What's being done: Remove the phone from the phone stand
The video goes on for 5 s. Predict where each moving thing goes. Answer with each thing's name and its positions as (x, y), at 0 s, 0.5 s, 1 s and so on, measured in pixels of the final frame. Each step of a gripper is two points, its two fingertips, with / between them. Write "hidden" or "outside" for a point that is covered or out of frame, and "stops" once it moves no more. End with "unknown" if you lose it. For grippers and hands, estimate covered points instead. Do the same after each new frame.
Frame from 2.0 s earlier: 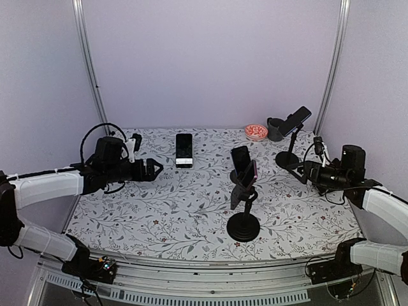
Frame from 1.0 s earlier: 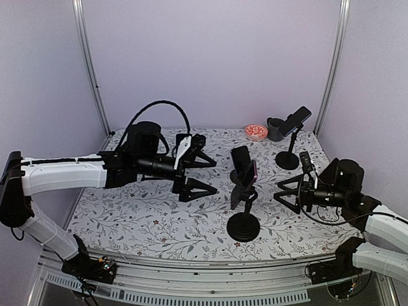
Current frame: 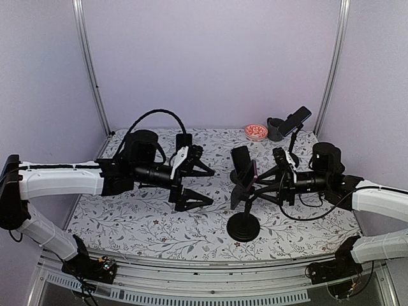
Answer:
dark phone with pink edge: (244, 185) (244, 185) (241, 184) (228, 183) (218, 186) (215, 187) (213, 187) (212, 186) (209, 181) (210, 178) (210, 177)
black round-base phone stand: (245, 214) (245, 214) (242, 214) (233, 214) (224, 214) (221, 214) (220, 214) (219, 213) (218, 210) (218, 206) (217, 205)
robot's left gripper: (214, 175)/(212, 203) (212, 175)/(211, 203) (209, 178)/(209, 204) (201, 177)/(203, 203) (196, 165)/(200, 180) (206, 174)/(207, 182) (207, 178)/(208, 182) (205, 179)/(205, 179) (201, 174)/(201, 174) stops
robot's right gripper: (255, 194)/(255, 181) (253, 200)/(252, 188) (250, 197)/(250, 195) (233, 193)/(232, 191) (225, 195)/(224, 194) (224, 196)/(224, 194) (223, 196)/(222, 194) (223, 195)/(221, 187) (230, 182)/(229, 164) (239, 194)/(243, 178) (226, 196)/(233, 177)

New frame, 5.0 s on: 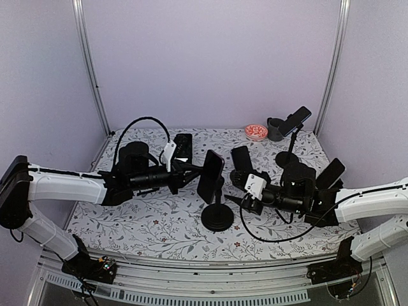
dark phone with pink edge: (210, 177) (210, 174) (208, 170) (207, 170) (205, 169) stops
black round-base phone stand: (217, 205) (217, 203) (216, 200) (214, 197) stops
robot's left gripper: (201, 170)/(202, 171) (200, 169)/(201, 169) (198, 165)/(199, 166) (198, 164)/(199, 165) (196, 163)/(205, 170) (184, 172)/(199, 187) (192, 177)/(206, 192) (193, 177)/(205, 194) (193, 171)/(205, 189) (196, 168)/(206, 185) (203, 170)/(212, 186)
robot's right gripper: (225, 196)/(232, 177) (216, 189)/(223, 173) (214, 184)/(220, 171) (215, 181)/(219, 172) (214, 180)/(217, 173) (215, 178)/(215, 177) (214, 185)/(218, 175) (227, 181)/(240, 163) (237, 176)/(251, 162) (234, 182)/(251, 165) (236, 182)/(253, 166)

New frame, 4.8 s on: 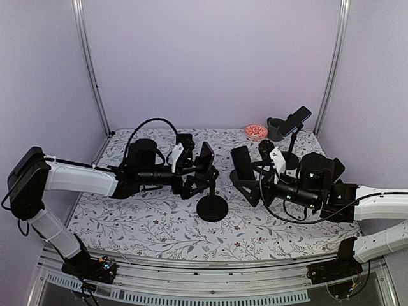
dark phone with pink edge: (204, 166) (208, 166) (210, 168) (209, 168) (208, 168) (209, 169) (209, 168) (199, 162) (194, 159) (200, 165) (202, 168)
black round-base phone stand: (212, 195) (215, 195) (217, 195) (217, 195) (217, 195) (217, 195) (217, 194) (207, 186) (202, 183) (208, 190) (210, 193)
robot's left gripper: (201, 168)/(210, 185) (206, 171)/(215, 184) (207, 173)/(217, 185) (207, 173)/(217, 186) (206, 173)/(217, 185) (206, 173)/(217, 185) (205, 173)/(217, 184) (202, 172)/(215, 181) (190, 164)/(204, 171) (198, 174)/(211, 184) (197, 173)/(211, 183)
robot's right gripper: (234, 182)/(251, 165) (239, 178)/(254, 167) (241, 181)/(251, 166) (224, 188)/(232, 172) (219, 181)/(225, 168) (216, 179)/(221, 167) (217, 177)/(221, 170) (219, 180)/(222, 173) (222, 184)/(223, 180) (227, 171)/(240, 156) (221, 180)/(229, 175)

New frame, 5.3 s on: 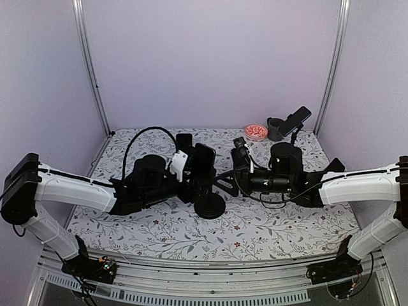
dark phone with pink edge: (202, 168) (202, 168) (202, 168) (203, 168) (205, 170) (207, 174) (209, 177) (186, 158) (138, 142) (113, 167) (114, 181)
robot's left gripper: (197, 173)/(212, 183) (197, 173)/(212, 184) (196, 172)/(211, 182) (195, 172)/(211, 181) (198, 174)/(212, 183) (203, 179)/(214, 192) (211, 185)/(217, 200) (192, 160)/(199, 173) (122, 146)/(136, 145) (107, 176)/(122, 175) (107, 190)/(122, 191)
robot's right gripper: (212, 181)/(220, 177) (206, 175)/(213, 173) (209, 174)/(212, 172) (210, 174)/(214, 172) (215, 176)/(219, 175) stops

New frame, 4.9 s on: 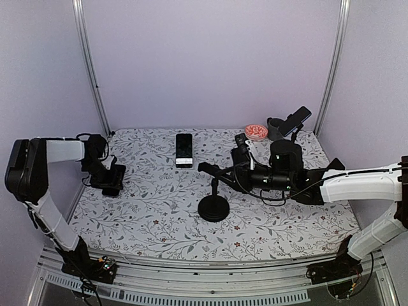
black round-base phone stand: (214, 196) (214, 196) (214, 196) (214, 196) (214, 196) (214, 196) (214, 197) (201, 190) (167, 168) (132, 147) (124, 144)
robot's left gripper: (107, 188)/(122, 188) (107, 192)/(121, 192) (105, 188)/(124, 189) (138, 153)/(158, 165) (184, 154)/(195, 185) (211, 156)/(212, 182) (218, 167)/(216, 181) (204, 162)/(203, 171) (137, 125)/(140, 132) (115, 117)/(118, 122) (115, 120)/(118, 125)
robot's right gripper: (217, 175)/(221, 173) (217, 174)/(220, 172) (217, 174)/(220, 173) (215, 175)/(221, 173) (219, 171)/(232, 166) (252, 159)/(264, 159) (261, 159)/(273, 160) (262, 159)/(274, 160) (256, 162)/(268, 163) (253, 163)/(265, 163) (251, 160)/(263, 161)

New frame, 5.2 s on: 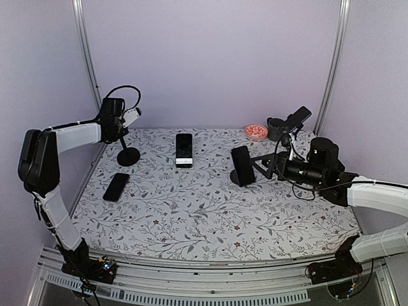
black phone with white holder: (184, 150) (184, 150) (184, 150) (184, 150) (184, 150) (184, 150) (184, 150) (184, 150) (174, 152) (164, 153) (159, 154)
robot's left gripper: (115, 120)/(119, 126) (108, 113)/(122, 130) (92, 101)/(115, 111) (128, 108)/(154, 113) (163, 138)/(186, 141) (173, 147)/(195, 147) (173, 153)/(194, 152) (176, 157)/(192, 157) (167, 159)/(183, 158) (152, 160)/(168, 159) (148, 160)/(168, 160)
robot's right gripper: (251, 161)/(262, 162) (250, 162)/(261, 163) (248, 158)/(260, 159) (251, 153)/(264, 153) (254, 150)/(267, 151) (255, 152)/(268, 153) stops

